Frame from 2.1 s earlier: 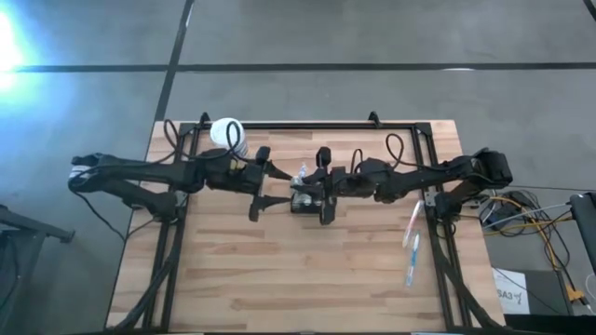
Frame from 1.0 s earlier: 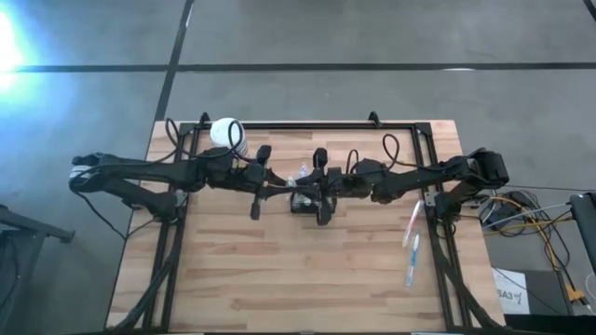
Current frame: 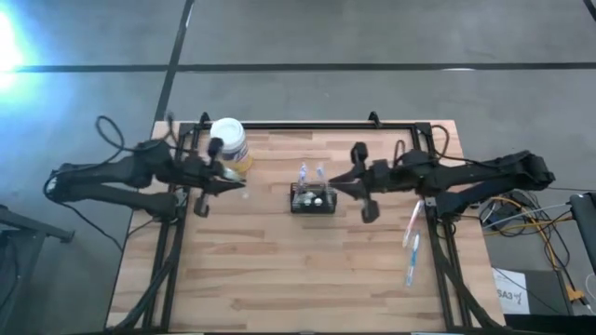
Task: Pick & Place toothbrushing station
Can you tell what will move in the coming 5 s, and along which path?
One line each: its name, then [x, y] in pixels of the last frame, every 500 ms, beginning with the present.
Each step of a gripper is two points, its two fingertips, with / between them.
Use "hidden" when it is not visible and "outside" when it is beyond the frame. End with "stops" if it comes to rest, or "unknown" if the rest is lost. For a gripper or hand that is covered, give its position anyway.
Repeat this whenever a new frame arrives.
pale green toothbrush: [237, 182] [210, 184] [198, 189] [203, 196] [217, 204] [222, 204] [228, 196] [244, 187] [280, 191] [293, 194] [298, 194]
robot's left gripper: [245, 181]/[245, 182] [222, 184]/[222, 186] [209, 189]/[209, 190] [211, 198]/[210, 200] [227, 205]/[226, 207] [229, 210]/[228, 212] [226, 193]/[226, 195] [256, 187]/[256, 189] [286, 189]/[286, 190] [297, 189]/[297, 191] [302, 191]/[302, 192]
robot's right gripper: [329, 184]/[329, 182] [364, 185]/[364, 185] [381, 183]/[381, 183] [379, 187]/[379, 187] stops

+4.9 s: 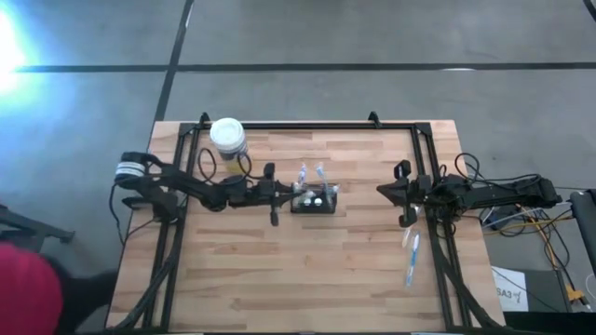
robot's left gripper: [301, 190]/[301, 192] [303, 192]/[303, 194] [303, 190]/[304, 195] [301, 185]/[303, 194] [301, 192]/[301, 193] [300, 193]/[300, 193] [298, 189]/[299, 200] [268, 178]/[268, 195] [236, 189]/[236, 190] [234, 196]/[234, 196] [235, 197]/[235, 198]

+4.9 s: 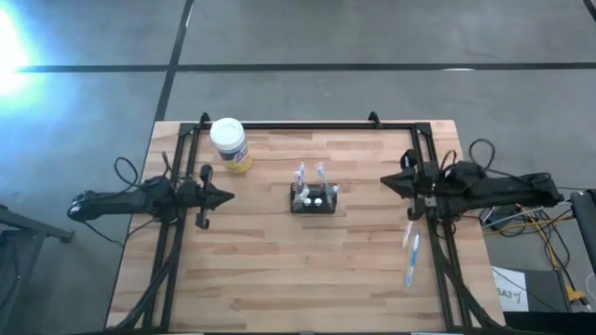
blue toothbrush: [413, 260] [413, 260] [413, 260] [413, 260] [413, 260] [413, 260] [413, 260] [413, 260] [411, 260] [407, 262] [403, 271]
orange toothbrush: [412, 223] [412, 223] hidden hidden hidden hidden hidden [412, 223] [412, 223] [403, 220] [399, 221]
robot's right gripper: [380, 181]/[380, 181] [380, 191]/[380, 191] [394, 217]/[394, 217] [395, 228]/[395, 227] [417, 247]/[415, 244] [405, 265]/[408, 260] [410, 273]/[417, 267] [404, 273]/[415, 268] [405, 271]/[416, 266] [406, 273]/[409, 271] [404, 282]/[404, 282]

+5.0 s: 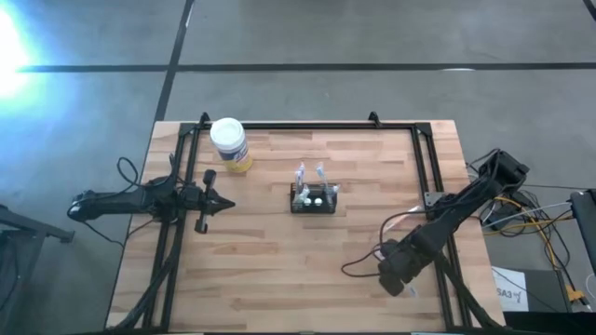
blue toothbrush: [403, 271] hidden hidden [312, 202] [300, 197] [291, 190] [288, 186] [287, 186] [285, 187] [282, 189] [280, 192]
robot's left gripper: [235, 205]/[235, 206] [235, 205]/[235, 206] [235, 204]/[235, 205] [235, 205]/[235, 205] [232, 207]/[232, 207] [245, 197]/[244, 201] [274, 200]/[272, 209] [269, 206]/[265, 215] [262, 204]/[259, 212] [263, 197]/[260, 206] [267, 198]/[264, 207]
robot's right gripper: [404, 282]/[404, 282] [392, 253]/[392, 253] [342, 236]/[342, 236] [327, 196]/[327, 195] [314, 188]/[314, 188] [301, 182]/[301, 182] [294, 177]/[294, 177] [296, 176]/[296, 176] [294, 176]/[294, 176] [290, 178]/[290, 178] [288, 180]/[288, 180]

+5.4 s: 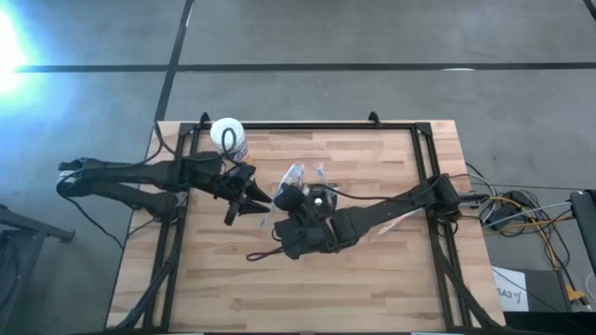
blue toothbrush: [278, 195] [278, 196] [278, 197] [275, 197] [260, 192] [245, 186] [238, 189] [234, 191] [230, 191] [226, 187] [224, 182]
robot's left gripper: [270, 200]/[268, 208] [277, 201]/[275, 210] [281, 202]/[281, 204] [278, 200]/[277, 201] [270, 191]/[269, 192] [254, 189]/[253, 191] [243, 194]/[243, 196] [241, 197]/[241, 199] [237, 196]/[237, 197] stops
robot's right gripper: [285, 183]/[285, 183] [283, 185]/[283, 185] [281, 186]/[281, 186] [281, 188]/[281, 188] [283, 202]/[283, 197] [291, 212]/[291, 207] [314, 206]/[314, 201] [333, 207]/[332, 203] [346, 202]/[346, 198] [356, 197]/[355, 193] [355, 193]/[355, 189]

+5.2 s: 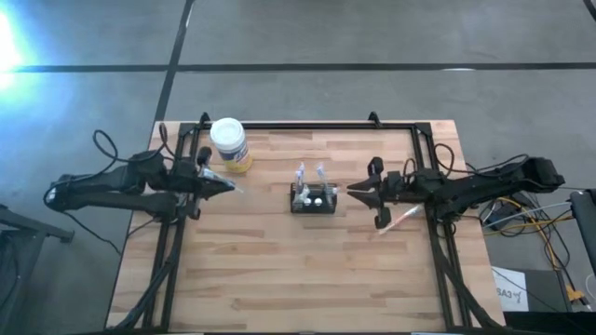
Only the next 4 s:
blue toothbrush: [223, 181] [250, 180] [287, 190] [303, 194] [305, 194] [304, 194] [309, 193] [322, 190] [329, 189]
robot's left gripper: [240, 188]/[239, 190] [256, 179]/[256, 180] [289, 191]/[289, 192] [304, 193]/[304, 195] [305, 194]/[305, 195] [304, 194]/[304, 196] [304, 192]/[303, 198] [266, 193]/[264, 202] [234, 201]/[234, 202]
robot's right gripper: [348, 192]/[348, 188] [340, 188]/[340, 184] [335, 182]/[336, 170] [319, 190]/[319, 172] [302, 198]/[301, 179] [298, 197]/[297, 183] [299, 193]/[299, 192] [315, 190]/[315, 190] [323, 192]/[322, 191]

